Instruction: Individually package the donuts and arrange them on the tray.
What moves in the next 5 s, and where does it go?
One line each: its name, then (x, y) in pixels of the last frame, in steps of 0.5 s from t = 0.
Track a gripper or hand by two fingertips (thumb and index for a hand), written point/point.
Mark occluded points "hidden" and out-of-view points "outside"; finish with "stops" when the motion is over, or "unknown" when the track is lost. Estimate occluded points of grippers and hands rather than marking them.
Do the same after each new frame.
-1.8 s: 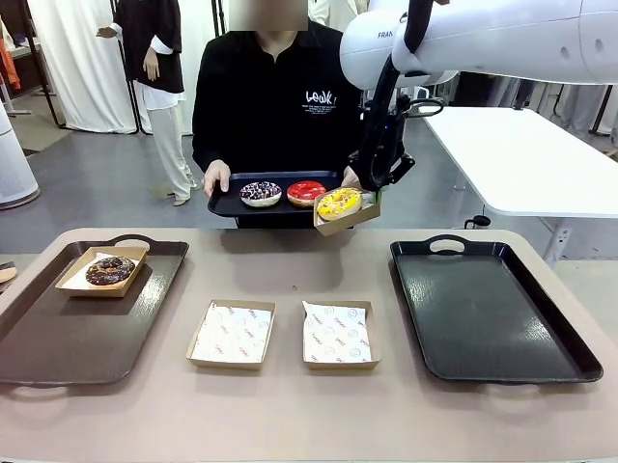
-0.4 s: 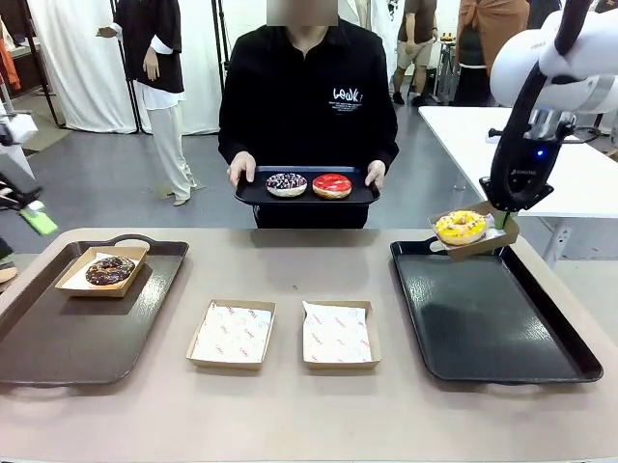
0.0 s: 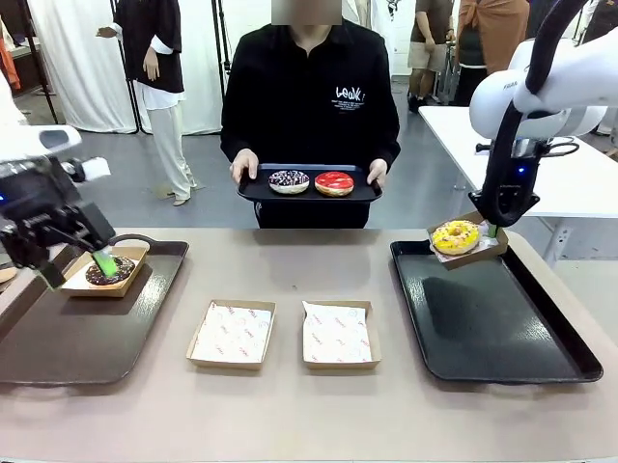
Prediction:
yellow frosted donut: (456, 237) (455, 239) (455, 240) (455, 240) (454, 242) (451, 248) (448, 254) stops
paper-lined cardboard box: (467, 240) (467, 242) (466, 243) (466, 243) (465, 245) (462, 251) (459, 257) (457, 259) stops
robot's left gripper: (105, 273)/(59, 286) (168, 292)/(120, 301) (185, 299)/(138, 305) (182, 295)/(135, 302) (183, 296)/(135, 302) (192, 298)/(144, 302) (203, 306)/(154, 305) (210, 313)/(163, 313) (210, 322)/(163, 320) (215, 327)/(170, 325) (211, 325)/(187, 324)
robot's right gripper: (493, 235)/(493, 235) (493, 238)/(492, 238) (493, 237)/(492, 237) (493, 237)/(492, 237) (493, 238)/(492, 238) (489, 243)/(488, 243) (485, 252)/(484, 252) (481, 256)/(480, 256) (481, 258)/(480, 258) (481, 258)/(480, 258) (497, 255)/(465, 255)

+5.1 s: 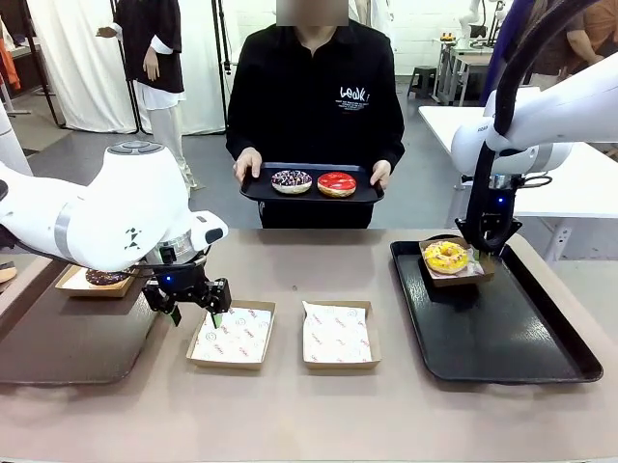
chocolate donut with colorful sprinkles: (292, 181) (291, 181) (291, 180) (291, 181) (291, 180) (291, 179) (291, 178) (291, 179) (282, 173) (257, 180) (241, 216)
paper-lined cardboard box: (233, 335) (229, 333) (226, 335) (229, 331) (229, 296) (229, 252) (228, 218) (231, 224) stops
hand on the left: (256, 176)/(241, 183) (254, 176)/(240, 182) (254, 176)/(240, 182) (256, 176)/(241, 183) (254, 174)/(240, 184) (252, 172)/(238, 185) (262, 168)/(250, 182) (306, 164)/(305, 174) (282, 170)/(303, 174) (263, 177)/(276, 182) (273, 198)/(260, 205)
robot's left gripper: (204, 327)/(195, 327) (208, 332)/(191, 331) (200, 331)/(200, 331) (201, 328)/(200, 328) (195, 280)/(195, 280) (193, 223)/(193, 223) (198, 213)/(197, 213) stops
robot's right gripper: (501, 254)/(461, 254) (498, 255)/(462, 255) (500, 255)/(461, 254) (500, 250)/(461, 246) (539, 222)/(506, 200) (591, 235)/(577, 202) (611, 277)/(604, 239) stops

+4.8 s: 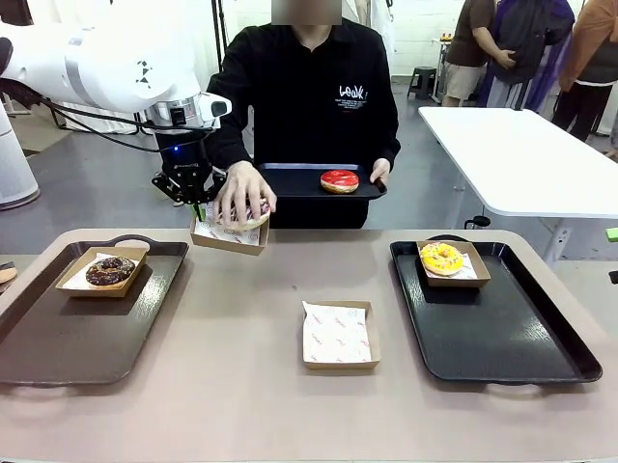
chocolate donut with colorful sprinkles: (242, 212) (240, 223) (238, 227) (215, 226) (176, 226) (139, 231) (108, 258) (77, 286) (77, 286) (73, 290) (64, 303)
red glazed donut: (339, 181) (338, 183) (332, 188) (328, 190) (327, 190) (326, 190) (332, 190) (337, 190) stops
paper-lined cardboard box: (231, 225) (231, 226) (231, 227) (206, 226) (165, 224) (126, 228) (95, 256) (64, 284) (64, 284) (60, 288) (50, 301)
small black serving tray: (315, 182) (313, 184) (308, 189) (304, 191) (302, 191) (301, 191) (307, 190) (312, 190) stops
hand on the left: (272, 208)/(257, 216) (273, 183)/(264, 189) (247, 179)/(240, 187) (231, 183)/(223, 192) (233, 184)/(224, 192) (236, 184)/(226, 191) (240, 183)/(232, 190) (245, 182)/(238, 189) stops
hand on the right: (372, 181)/(384, 186) (370, 183)/(382, 188) (364, 187)/(377, 191) (360, 189)/(373, 193) (359, 189)/(372, 193) (359, 189)/(372, 193) (365, 190)/(377, 194) (370, 190)/(382, 195) stops
robot's left gripper: (200, 217)/(200, 217) (200, 217)/(200, 217) (200, 217)/(200, 217) (200, 217)/(200, 217) (181, 202)/(181, 202) (84, 220)/(84, 220) (39, 256)/(39, 256) (32, 272)/(32, 272) (32, 271)/(32, 271) (30, 275)/(30, 275) (17, 291)/(16, 291)
robot's right gripper: (611, 277)/(606, 238) (611, 277)/(606, 238) (611, 277)/(606, 238) (611, 277)/(606, 238) (598, 256)/(583, 221) (507, 245)/(467, 222) (440, 280)/(395, 267) (437, 283)/(393, 270) (435, 284)/(390, 271) (428, 298)/(381, 289) (404, 326)/(354, 321)

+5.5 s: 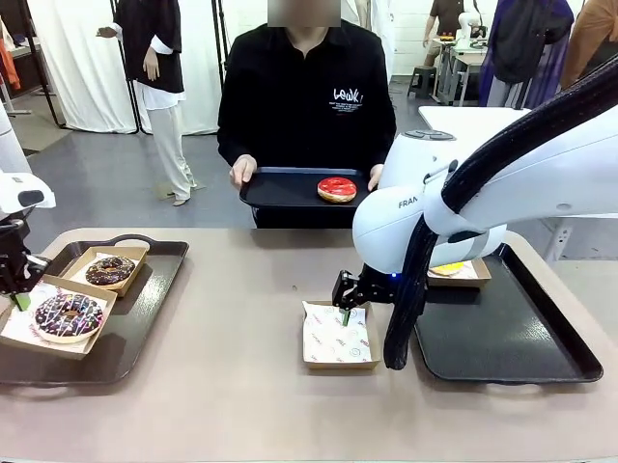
chocolate donut with colorful sprinkles: (68, 318) (76, 323) (84, 324) (88, 323) (87, 329) stops
red glazed donut: (337, 189) (337, 189) (337, 188) (336, 188) (337, 188) (336, 188) (337, 188) (334, 189) (328, 187) (323, 184) (323, 183)
paper-lined cardboard box: (54, 316) (64, 320) (73, 323) (76, 322) (76, 330) stops
paper-lined cardboard box: (340, 335) (340, 335) (340, 335) (340, 335) (340, 335) (333, 335) (328, 329) (327, 277) (323, 212) (323, 209) (335, 215)
small black serving tray: (312, 189) (312, 188) (312, 188) (312, 188) (312, 187) (312, 187) (312, 187) (310, 188) (304, 186) (299, 184) (299, 183)
hand on the left: (246, 181)/(238, 188) (246, 180)/(238, 188) (246, 180)/(238, 188) (246, 179)/(238, 187) (246, 179)/(238, 187) (245, 178)/(238, 187) (247, 179)/(239, 187) (245, 181)/(238, 188) (240, 178)/(232, 188) (289, 151)/(279, 160) (328, 178)/(344, 184)
robot's left gripper: (22, 308)/(22, 308) (32, 312)/(32, 312) (42, 315)/(41, 314) (58, 312)/(33, 311) (61, 312)/(31, 310) (71, 304)/(21, 304) (73, 303)/(22, 304) (14, 247)/outside outside outside outside
robot's right gripper: (394, 329)/(346, 323) (390, 334)/(343, 328) (388, 334)/(341, 327) (377, 334)/(350, 331) (371, 338)/(356, 336) (364, 338)/(363, 338) (363, 337)/(362, 337) (362, 279)/(361, 279) (359, 215)/(358, 215) (355, 211)/(354, 211) (367, 214)/(366, 214)

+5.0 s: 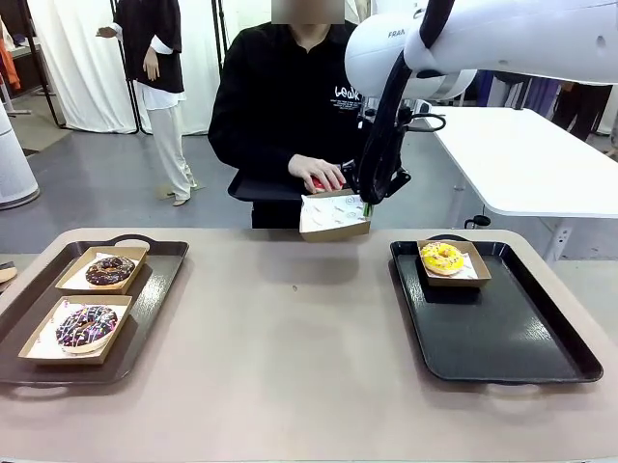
red glazed donut: (323, 183) (323, 174) (315, 168) (332, 216) (332, 218) (360, 229) (394, 243) (440, 273) (461, 288) (462, 288) (458, 295)
paper-lined cardboard box: (335, 215) (336, 218) (336, 217) (336, 219) (336, 219) (366, 230) (403, 244) (450, 273) (471, 288) (472, 288) (468, 294)
small black serving tray: (299, 183) (297, 183) (302, 185) (308, 188) (299, 191) (292, 192) (285, 194) (285, 193) (313, 188) (360, 176) (402, 164)
hand on the left: (328, 178)/(344, 184) (326, 170)/(341, 172) (316, 163)/(336, 164) (355, 202)/(351, 220) (285, 173)/(274, 186) (250, 174)/(239, 184) (223, 183)/(214, 191) (219, 185)/(211, 192) (246, 185)/(243, 194) (302, 178)/(304, 189) (363, 170)/(363, 179)
hand on the right: outside outside outside outside outside outside (344, 191)/(357, 196) (344, 190)/(358, 194) (366, 180)/(377, 183) (403, 164)/(408, 164) (429, 150)/(424, 153)
robot's right gripper: (367, 214)/(366, 214) (367, 215)/(366, 215) (367, 215)/(366, 215) (367, 215)/(366, 215) (367, 215)/(366, 215) (367, 215)/(366, 215) (425, 231)/(424, 231) (498, 273)/(497, 273) (506, 293)/(506, 293) (508, 288)/(507, 288) (503, 292)/(502, 292)

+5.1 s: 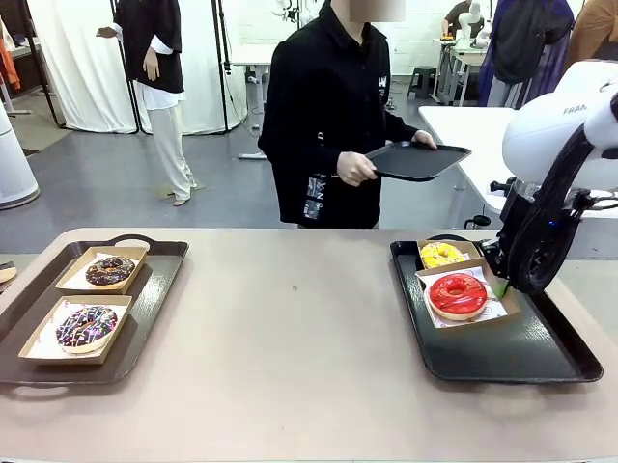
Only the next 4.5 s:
red glazed donut: (457, 296) (451, 311) (450, 325) stops
paper-lined cardboard box: (467, 295) (461, 311) (461, 326) stops
small black serving tray: (410, 161) (436, 156) (466, 157) (494, 165) (516, 173) (521, 174) (526, 175) stops
hand on the left: (375, 169)/(375, 177) (426, 168)/(425, 176) (483, 176)/(481, 184) (502, 174)/(502, 187) (526, 181)/(532, 197) (532, 185)/(541, 199) (538, 189)/(550, 201) stops
hand on the right: (435, 148)/(428, 150) (437, 138)/(430, 142) (453, 134)/(442, 138) (467, 143)/(458, 147) (490, 149)/(480, 152) (491, 153)/(490, 152) (492, 157)/(500, 152) stops
robot's right gripper: (501, 294)/(500, 294) (491, 313)/(491, 312) (506, 319)/(475, 315) (517, 308)/(473, 301) (529, 305)/(480, 296) (568, 261)/(534, 233) (611, 243)/(607, 201) outside stops

